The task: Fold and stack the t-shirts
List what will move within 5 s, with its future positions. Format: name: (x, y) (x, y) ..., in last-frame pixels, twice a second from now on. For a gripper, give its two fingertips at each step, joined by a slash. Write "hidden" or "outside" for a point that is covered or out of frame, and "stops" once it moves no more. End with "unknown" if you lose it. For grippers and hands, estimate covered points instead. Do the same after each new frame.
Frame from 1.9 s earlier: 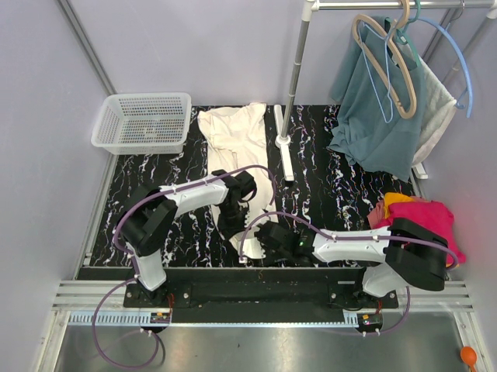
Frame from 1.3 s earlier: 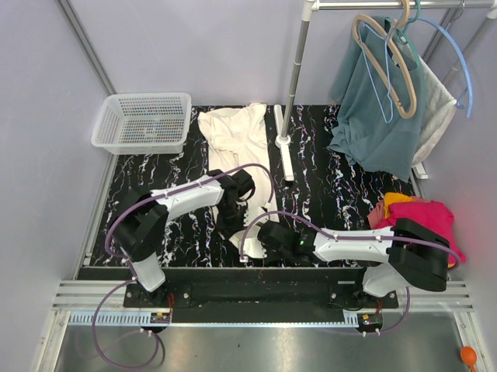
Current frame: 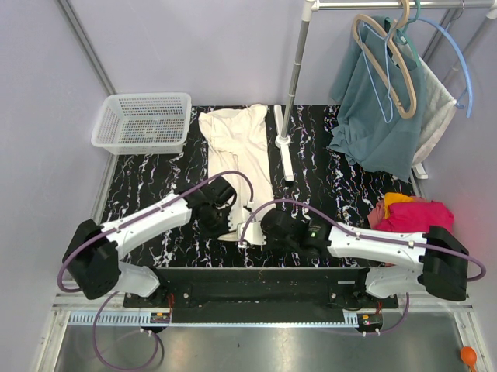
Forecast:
robot's left gripper: (216, 238)/(216, 238) (216, 239)/(216, 239) (216, 243)/(216, 243) (215, 245)/(215, 246) (211, 228)/(211, 229) (210, 209)/(211, 209) (212, 190)/(213, 190) (212, 185)/(212, 186) (212, 186)/(212, 187) (205, 178)/(209, 184) (208, 162)/(214, 171)
robot's right gripper: (272, 229)/(272, 229) (278, 233)/(278, 233) (278, 250)/(278, 250) (277, 249)/(277, 249) (273, 220)/(273, 220) (272, 203)/(272, 203) (271, 184)/(271, 184) (269, 177)/(269, 177) (266, 177)/(266, 177) (268, 176)/(271, 168) (271, 175)/(275, 167)

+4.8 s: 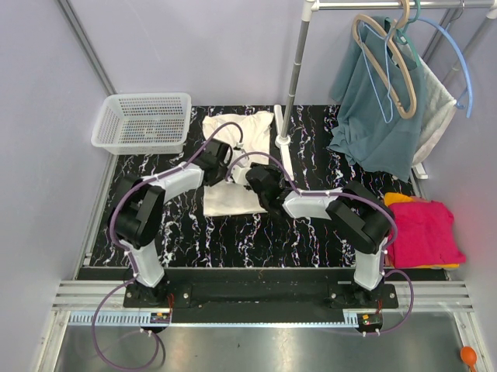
cream t-shirt: (237, 163) (237, 163) (237, 163) (238, 163) (238, 163) (238, 162) (238, 162) (238, 163) (238, 170) (239, 182) (237, 188)
robot's left gripper: (208, 168)/(213, 177) (204, 152)/(212, 163) (199, 168)/(211, 190) (201, 202)/(207, 225) (205, 203)/(211, 224) (210, 207)/(211, 213) (210, 208)/(211, 208) (210, 208)/(211, 208) (209, 211)/(209, 211) (203, 225)/(203, 225) (198, 232)/(198, 232)
robot's right gripper: (269, 173)/(272, 165) (275, 179)/(282, 165) (280, 202)/(291, 180) (282, 203)/(295, 181) (284, 206)/(296, 184) (283, 208)/(294, 186) (269, 216)/(277, 194) (265, 213)/(269, 199) (265, 211)/(265, 211) (256, 231)/(256, 231) (254, 238)/(254, 238)

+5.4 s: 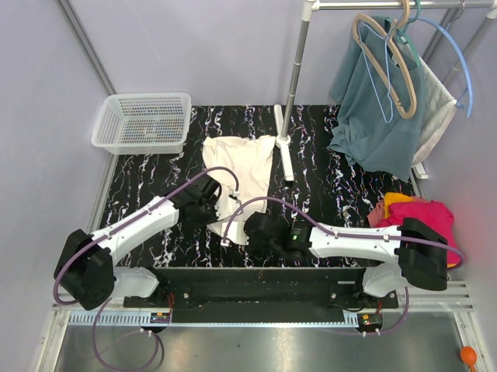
cream t-shirt: (238, 188) (237, 180) (237, 172) (236, 164) (233, 156) (231, 152) (231, 153) (231, 153) (231, 154) (231, 156) (225, 163)
robot's left gripper: (203, 221)/(203, 221) (204, 192)/(204, 193) (209, 161)/(210, 161) (213, 143)/(213, 144) (213, 136)/(214, 137) (200, 117)/(208, 127) (192, 123)/(207, 138) (195, 119)/(212, 137) (202, 134)/(217, 151) (200, 142)/(214, 160) (197, 151)/(210, 171)
robot's right gripper: (255, 231)/(255, 231) (258, 197)/(258, 197) (264, 170)/(264, 170) (270, 153)/(270, 153) (270, 148)/(270, 148) (272, 148)/(278, 138) (277, 159)/(288, 143) (272, 156)/(291, 142) (263, 153)/(284, 146) (257, 157)/(276, 153) (255, 159)/(275, 155)

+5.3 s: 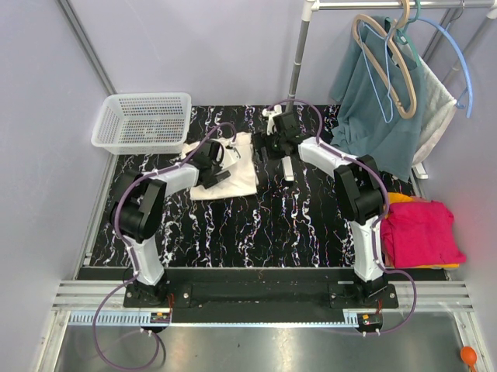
cream t-shirt: (222, 167) (222, 175) (220, 180) (220, 182) (218, 184) (217, 186) (217, 188) (222, 190) (247, 194) (294, 201) (340, 213)
robot's left gripper: (195, 159)/(207, 179) (199, 167)/(208, 189) (200, 171)/(208, 194) (202, 172)/(208, 195) (203, 172)/(208, 195) (202, 173)/(207, 196) (202, 174)/(206, 197) (199, 166)/(206, 190) (175, 131)/(192, 153) (177, 136)/(193, 158) (178, 143)/(195, 164)
robot's right gripper: (254, 161)/(273, 155) (248, 161)/(267, 154) (244, 166)/(261, 159) (235, 167)/(251, 159) (228, 171)/(244, 162) (225, 174)/(239, 166) (230, 174)/(232, 173) (235, 177)/(235, 177) (260, 179)/(260, 179) (305, 176)/(305, 176) (355, 194)/(355, 194)

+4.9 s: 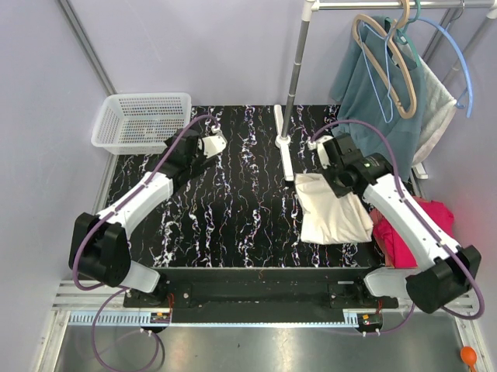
cream t-shirt: (332, 211) (359, 218) (389, 210) (403, 218) (409, 221) (416, 220) (417, 219) (416, 221) stops
beige hanger: (386, 64) (386, 64) (386, 64) (386, 64) (386, 64) (386, 64) (386, 64) (386, 64) (386, 64) (378, 62) (370, 61)
blue wire hanger: (378, 68) (378, 68) (378, 68) (378, 68) (378, 68) (378, 68) (378, 68) (378, 68) (378, 68) (369, 66) (360, 64)
robot's left gripper: (177, 141)/(194, 162) (179, 148)/(194, 169) (177, 150)/(192, 171) (178, 152)/(192, 174) (178, 155)/(192, 177) (178, 154)/(193, 176) (178, 153)/(193, 175) (178, 153)/(193, 175) (178, 158)/(192, 179) (180, 159)/(196, 180) (182, 152)/(206, 167)
robot's right gripper: (339, 188)/(339, 188) (371, 197)/(371, 197) (397, 187)/(397, 187) (420, 206)/(420, 206) (437, 208)/(437, 208) (449, 208)/(449, 208) (447, 205)/(447, 205) (442, 210)/(442, 209) (439, 205)/(457, 193) (429, 183)/(457, 172) (344, 172)/(368, 162)

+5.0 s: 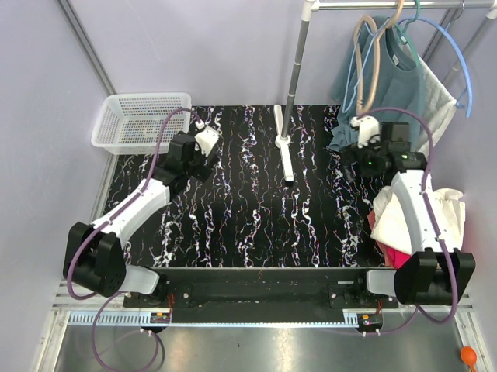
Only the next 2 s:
beige hanger: (370, 60) (384, 62) (381, 62) stops
blue wire hanger: (360, 64) (376, 68) (374, 67) stops
robot's left gripper: (182, 152)/(206, 167) (186, 154)/(211, 165) (185, 150)/(211, 159) (183, 143)/(209, 151) unknown
robot's right gripper: (344, 172)/(368, 162) (298, 180)/(318, 166) (289, 167)/(309, 153) (285, 147)/(306, 134) unknown

